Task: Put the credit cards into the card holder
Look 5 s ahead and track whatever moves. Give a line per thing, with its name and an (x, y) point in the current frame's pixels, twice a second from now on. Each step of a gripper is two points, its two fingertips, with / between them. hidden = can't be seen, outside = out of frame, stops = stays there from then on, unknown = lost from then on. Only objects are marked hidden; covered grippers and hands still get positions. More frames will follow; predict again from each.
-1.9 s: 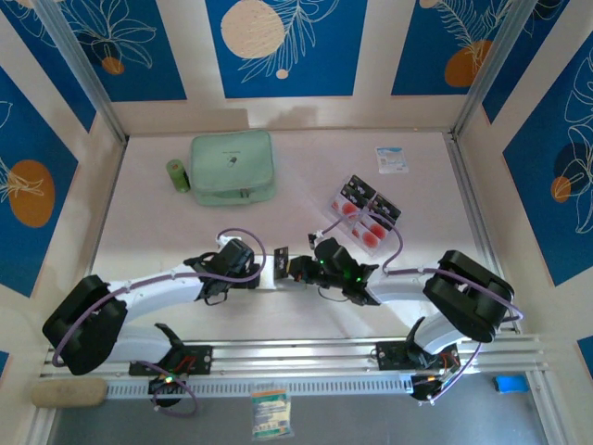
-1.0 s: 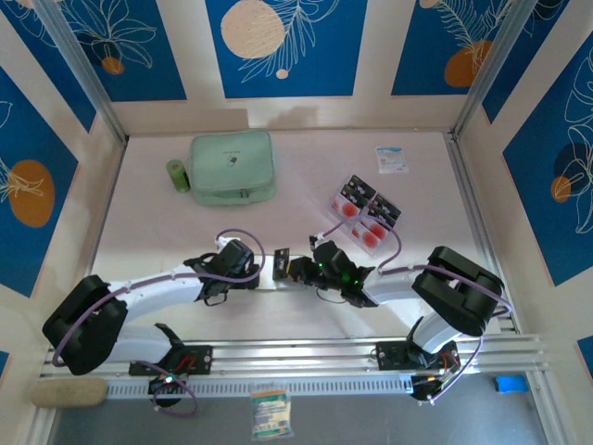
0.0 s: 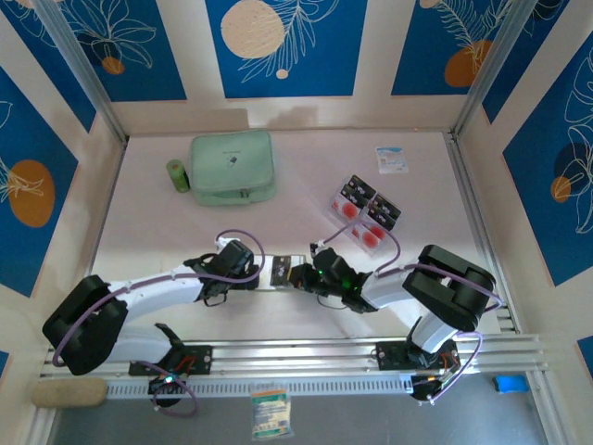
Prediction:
black credit card: (281, 271) (283, 268) (286, 257) (282, 261) (281, 265) (281, 269) (281, 272) stops
robot's right gripper: (291, 273)/(291, 273) (293, 270)/(293, 270) (296, 260)/(296, 260) (291, 262)/(291, 263) (288, 267)/(288, 267) (290, 273)/(290, 273) (292, 275)/(292, 275) (291, 275)/(291, 275) stops

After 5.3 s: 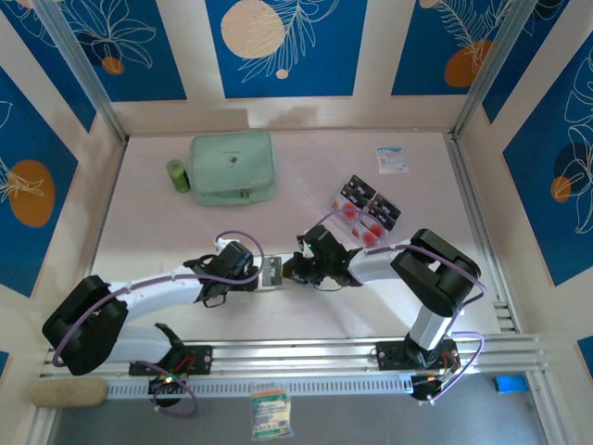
black credit card: (272, 272) (266, 272) (263, 272) stops
robot's right gripper: (283, 273)/(283, 274) (274, 273)/(279, 274) (271, 268)/(271, 268) (270, 274)/(271, 274) (267, 273)/(267, 273) (271, 267)/(271, 267) (268, 269)/(269, 269) (262, 272)/(263, 272) (279, 253)/(290, 252) (301, 265)/(313, 264) (311, 265)/(311, 265)

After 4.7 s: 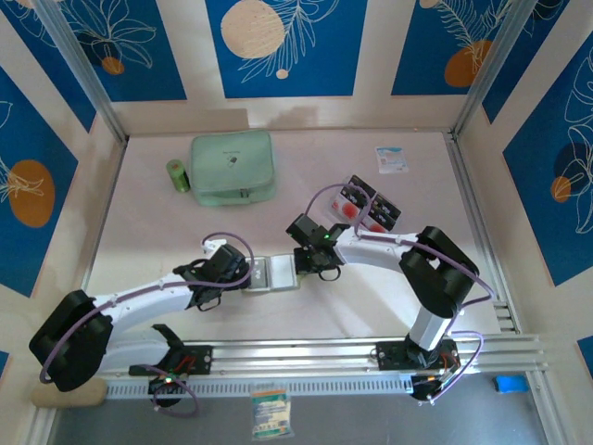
robot's left gripper: (208, 275)/(240, 271) (211, 275)/(243, 272) (212, 276)/(244, 273) (212, 276)/(244, 273) (212, 275)/(244, 273) (212, 275)/(244, 273) (212, 275)/(244, 273) (214, 269)/(246, 266) (220, 261)/(253, 258) (225, 255)/(257, 252) (248, 251)/(280, 249)
robot's right gripper: (308, 265)/(308, 265) (311, 266)/(312, 266) (300, 259)/(300, 259) (278, 268)/(278, 268) (275, 270)/(275, 270) (272, 270)/(273, 270) (270, 271)/(270, 271) (268, 272)/(269, 272) (267, 272)/(268, 272) (274, 266)/(275, 266) (293, 253)/(293, 253)

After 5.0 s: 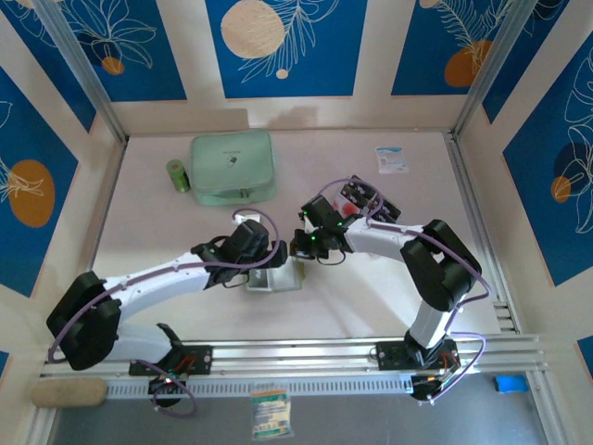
robot's left gripper: (248, 251)/(280, 249) (249, 262)/(280, 260) (248, 266)/(279, 265) (247, 267)/(278, 266) (248, 267)/(273, 267) (248, 267)/(270, 268) (248, 267)/(270, 268) (246, 267)/(271, 268) (224, 262)/(256, 262) (207, 266)/(239, 263) (214, 269)/(245, 265)
robot's right gripper: (293, 253)/(293, 253) (292, 257)/(292, 257) (289, 259)/(290, 259) (286, 261)/(286, 261) (285, 261)/(285, 261) (283, 259)/(290, 260) (284, 260)/(291, 261) (281, 261)/(287, 263) (265, 257)/(278, 261) (248, 257)/(261, 261) (243, 260)/(256, 265)

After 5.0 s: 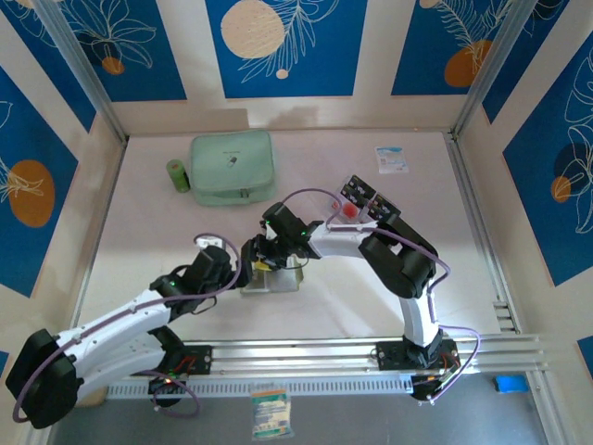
red and white credit card: hidden hidden hidden hidden hidden (367, 237) (367, 237) (365, 235) (350, 239) (314, 251) (278, 263)
robot's left gripper: (214, 269)/(245, 265) (225, 270)/(248, 268) (224, 276)/(247, 275) (224, 277)/(247, 276) stops
robot's right gripper: (243, 260)/(256, 265) (243, 258)/(255, 264) (243, 257)/(254, 263) (272, 229)/(284, 233) (349, 222)/(361, 221) (366, 229)/(376, 227) (368, 233)/(376, 232) (367, 231)/(368, 231) (356, 226)/(356, 226) (304, 245)/(304, 245) (282, 265)/(282, 265)

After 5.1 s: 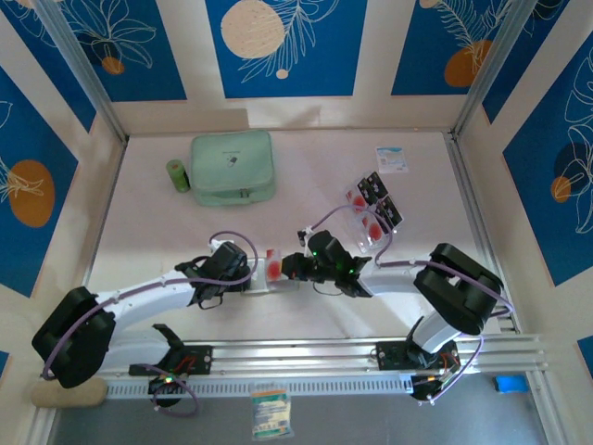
red and white credit card: (273, 265) (271, 267) (270, 268) (271, 269) (272, 270) (272, 270) (271, 271) (270, 274) (269, 274) (266, 274) (263, 274)
robot's right gripper: (282, 265)/(282, 265) (279, 267)/(279, 267) (279, 268)/(279, 268) (280, 268)/(281, 268) (282, 267)/(282, 267) (281, 271)/(281, 271) (281, 271)/(281, 271) (281, 274)/(281, 274) (280, 275)/(280, 275) (275, 275)/(275, 275) (268, 274)/(276, 275)

